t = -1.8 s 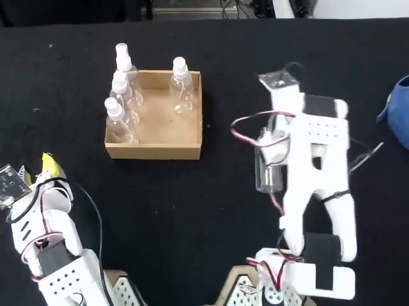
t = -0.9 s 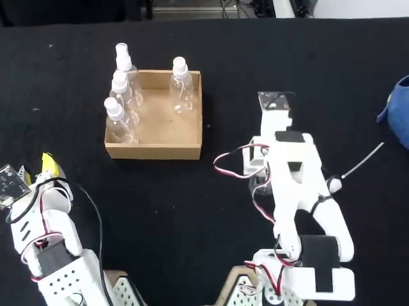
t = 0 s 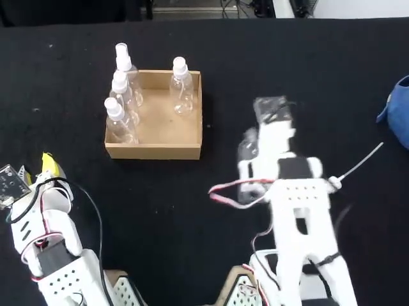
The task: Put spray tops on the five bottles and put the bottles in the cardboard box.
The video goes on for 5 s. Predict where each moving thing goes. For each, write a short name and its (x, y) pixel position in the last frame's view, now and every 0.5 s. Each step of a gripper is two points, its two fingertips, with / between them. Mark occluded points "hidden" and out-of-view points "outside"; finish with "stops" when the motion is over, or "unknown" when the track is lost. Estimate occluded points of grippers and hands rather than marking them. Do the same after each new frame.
clear plastic bottle: (252, 168) (225, 196) (226, 196) (215, 191) (194, 196) (191, 200) (188, 203) (187, 204) (187, 204) (187, 204) (184, 209)
left gripper: (24, 166)/(45, 153) (24, 166)/(45, 153) (24, 166)/(45, 153) (24, 166)/(45, 153) (24, 166)/(45, 153) (24, 165)/(45, 153) (23, 165)/(46, 153) (78, 181)/(103, 177) (156, 202)/(184, 210) (173, 202)/(209, 210) (171, 209)/(197, 223)
right gripper: (240, 178)/(265, 176) (216, 209)/(240, 201) (215, 206)/(240, 203) (201, 198)/(226, 204) (188, 198)/(214, 207) (227, 179)/(254, 193) (267, 160)/(293, 178) (294, 157)/(319, 175) (307, 161)/(332, 180) stops

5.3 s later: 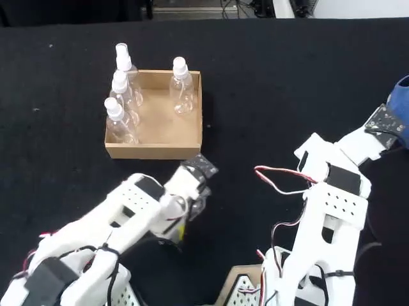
clear plastic bottle: (178, 216) (146, 215) (144, 234) (144, 226) (151, 221) (168, 223) stops
left gripper: (167, 217)/(181, 239) (130, 218)/(142, 238) (132, 233)/(145, 256) (131, 225)/(143, 246) (138, 221)/(150, 241) (153, 223)/(164, 244) stops
right gripper: (307, 163)/(331, 181) (307, 163)/(331, 181) (307, 163)/(331, 181) (311, 162)/(334, 181) (314, 171)/(339, 180) (320, 191)/(344, 176) (333, 197)/(342, 173) (336, 197)/(338, 173) (330, 193)/(342, 178) (325, 189)/(347, 183) (324, 189)/(341, 185)

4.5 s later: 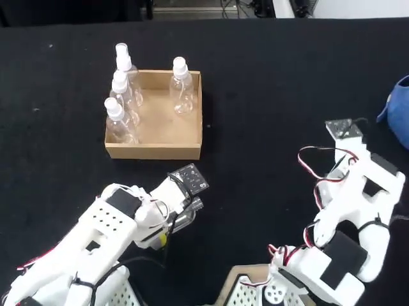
clear plastic bottle: (168, 223) (168, 223) (170, 223) (187, 217) (206, 182) (209, 165) (201, 158) (194, 150) (190, 148) stops
white spray top with tube: hidden hidden hidden (336, 189) (304, 126) (283, 64) (273, 61) (263, 59) (240, 53) (226, 54) (223, 83)
left gripper: (153, 223)/(165, 244) (153, 223)/(165, 244) (156, 223)/(167, 244) (169, 219)/(181, 239) (192, 184)/(212, 204) (192, 165)/(219, 186) (186, 154)/(216, 174) (180, 143)/(213, 162) (177, 139)/(211, 158) stops
right gripper: (325, 189)/(347, 183) (324, 189)/(341, 185) (324, 185)/(338, 184) (330, 157)/(346, 159) (298, 100)/(324, 110) (277, 40)/(304, 49) (266, 39)/(295, 47) (256, 37)/(286, 45) (230, 32)/(263, 37) (216, 30)/(247, 34) (212, 67)/(244, 68)

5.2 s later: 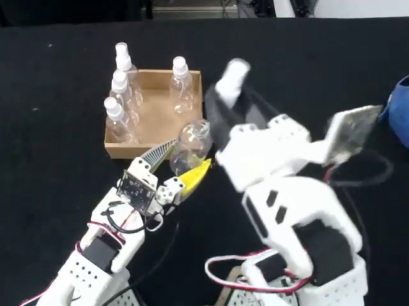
clear plastic bottle: (191, 148) (190, 148) (190, 148) (190, 148) (190, 148) (188, 147) (187, 148) (185, 150) (184, 151) (183, 153) (207, 133)
white spray top with tube: (222, 98) (196, 126) (196, 131) (196, 131) (196, 131) (193, 134) (189, 137) (186, 139) (182, 142) (181, 142) (208, 123)
left gripper: (177, 139)/(212, 159) (175, 139)/(210, 158) (175, 139)/(210, 158) (175, 138)/(210, 157) (175, 138)/(210, 157) (173, 138)/(209, 156) (171, 140)/(209, 158) (169, 142)/(209, 161) (168, 144)/(210, 163) (168, 147)/(210, 175) (173, 157)/(212, 187)
right gripper: (212, 85)/(243, 85) (180, 118)/(206, 101) (181, 129)/(209, 110) (171, 159)/(219, 128) (172, 150)/(219, 121) (171, 149)/(209, 123) (169, 150)/(203, 126) (168, 153)/(200, 128) (166, 155)/(196, 130) (167, 157)/(195, 131) (190, 132)/(221, 112)

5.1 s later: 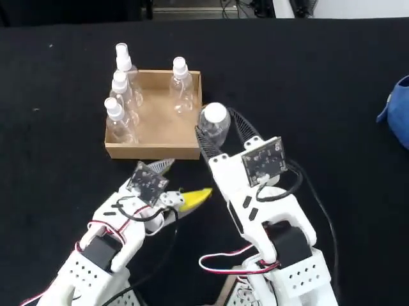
clear plastic bottle: (213, 128) (201, 108) (186, 111) (183, 112) (182, 114) (183, 120) (182, 120) (181, 122) (180, 124) stops
white spray top with tube: (215, 118) (204, 95) (187, 97) (183, 98) (182, 100) (182, 106) (182, 106) (181, 109) (179, 112) stops
left gripper: (174, 159)/(212, 189) (157, 167)/(179, 181) (98, 164)/(118, 164) (80, 163)/(100, 160) (80, 163)/(100, 159) (79, 161)/(99, 157) (79, 161)/(98, 157) (79, 161)/(98, 157) (79, 161)/(98, 157) (80, 162)/(99, 158) (82, 163)/(100, 160)
right gripper: (196, 126)/(228, 107) (185, 105)/(216, 89) (170, 109)/(199, 95) (167, 110)/(195, 97) (166, 112)/(194, 99) (167, 120)/(195, 105) (168, 119)/(196, 105) (166, 121)/(197, 106) (163, 122)/(199, 106) (191, 134)/(225, 120) (227, 148)/(257, 137)

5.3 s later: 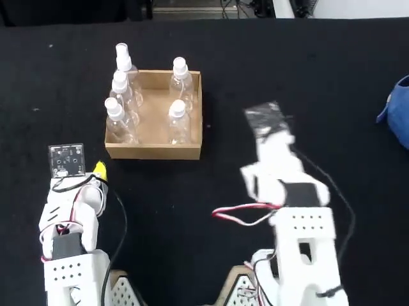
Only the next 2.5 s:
left gripper: (83, 164)/(100, 161) (91, 171)/(106, 171) (104, 189)/(116, 191) (109, 196)/(120, 199) (113, 203)/(123, 206) (117, 208)/(127, 212)
right gripper: (249, 156)/(277, 148) (272, 180)/(291, 178) (268, 196)/(281, 193) (265, 198)/(276, 195) (262, 200)/(272, 197) (259, 201)/(269, 198)

